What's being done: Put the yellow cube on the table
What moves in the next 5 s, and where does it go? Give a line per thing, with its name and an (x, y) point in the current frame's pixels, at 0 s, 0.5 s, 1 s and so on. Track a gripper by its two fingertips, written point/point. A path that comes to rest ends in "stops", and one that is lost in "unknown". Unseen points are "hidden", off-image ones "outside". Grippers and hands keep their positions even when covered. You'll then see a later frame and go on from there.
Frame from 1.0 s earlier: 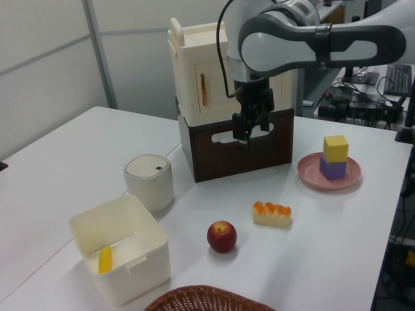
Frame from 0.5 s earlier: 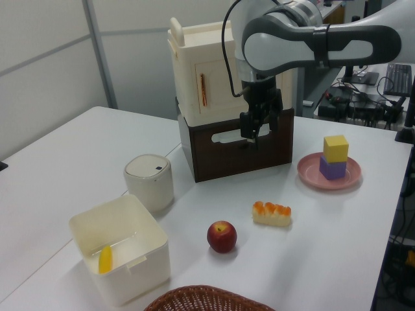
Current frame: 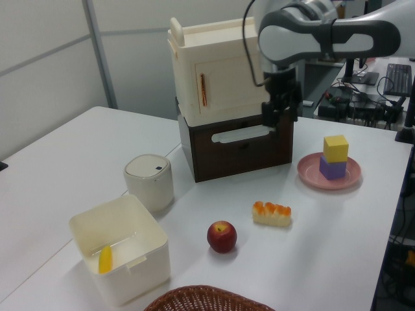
yellow cube: (336, 148) (336, 148) (336, 148) (336, 148) (336, 148) (336, 148) (336, 146) (315, 142) (287, 157) (257, 181) (239, 195)
gripper: (292, 122)/(275, 137) (330, 106)/(316, 120) (340, 107)/(332, 121) (335, 115)/(327, 129) (333, 121)/(334, 135) (337, 133)/(341, 147) (335, 147)/(338, 156) (322, 133)/(323, 143) (286, 148)/(281, 159) (262, 150)/(250, 167) (244, 148)/(228, 166)

